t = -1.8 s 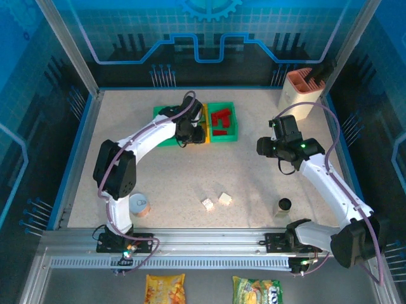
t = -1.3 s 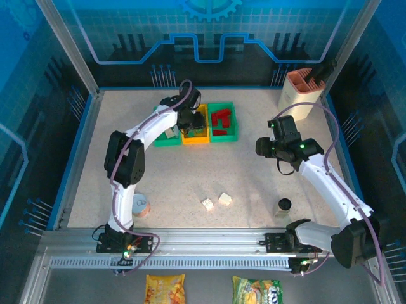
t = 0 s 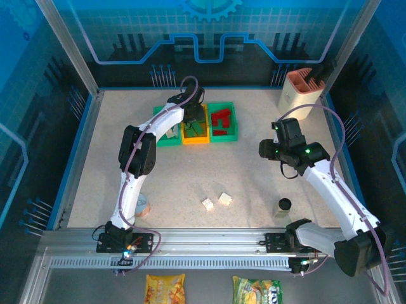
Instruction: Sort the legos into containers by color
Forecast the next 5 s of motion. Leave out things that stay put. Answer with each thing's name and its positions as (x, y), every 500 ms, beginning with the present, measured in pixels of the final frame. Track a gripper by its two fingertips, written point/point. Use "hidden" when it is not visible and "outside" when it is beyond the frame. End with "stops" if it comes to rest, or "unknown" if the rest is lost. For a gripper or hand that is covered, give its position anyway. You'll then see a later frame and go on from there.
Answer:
robot's left gripper: (190, 117)/(199, 116) (193, 124)/(202, 124) (197, 156)/(207, 159) (208, 186)/(217, 196) (206, 194)/(214, 206) (203, 198)/(210, 209) (203, 200)/(210, 209) (204, 202)/(209, 208) (200, 184)/(205, 188) (176, 149)/(184, 150) (169, 123)/(176, 123)
robot's right gripper: (263, 148)/(274, 148) (261, 149)/(271, 150) (258, 153)/(268, 153) stops

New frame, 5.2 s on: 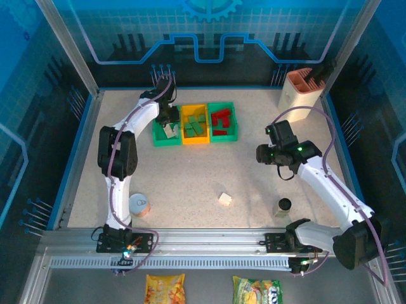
robot's left gripper: (168, 121)/(175, 120) (166, 117)/(176, 115) (167, 113)/(177, 112) (167, 132)/(177, 132) (154, 150)/(165, 150) (146, 160)/(158, 160) (148, 157)/(159, 158) (145, 154)/(156, 154) (141, 152)/(153, 151) stops
robot's right gripper: (261, 154)/(271, 154) (263, 154)/(274, 154) (262, 154)/(272, 154) (247, 165)/(257, 163) (227, 189)/(236, 183) (221, 200)/(229, 190) (222, 203)/(228, 195) (217, 198)/(221, 193) (181, 169)/(187, 166) (171, 140)/(177, 140) (163, 131)/(168, 131)

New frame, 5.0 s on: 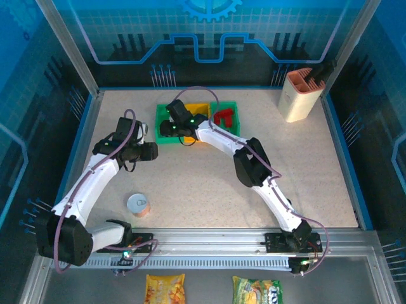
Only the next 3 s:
robot's left gripper: (142, 152)/(154, 151) (142, 151)/(154, 151) (141, 151)/(154, 151) (140, 152)/(154, 149) (128, 153)/(150, 147) (121, 149)/(143, 146) (130, 142)/(150, 141)
robot's right gripper: (163, 131)/(168, 131) (161, 130)/(169, 130) (163, 127)/(172, 127) (197, 122)/(210, 121) (248, 139)/(270, 138) (276, 151)/(298, 152) (265, 143)/(287, 142)

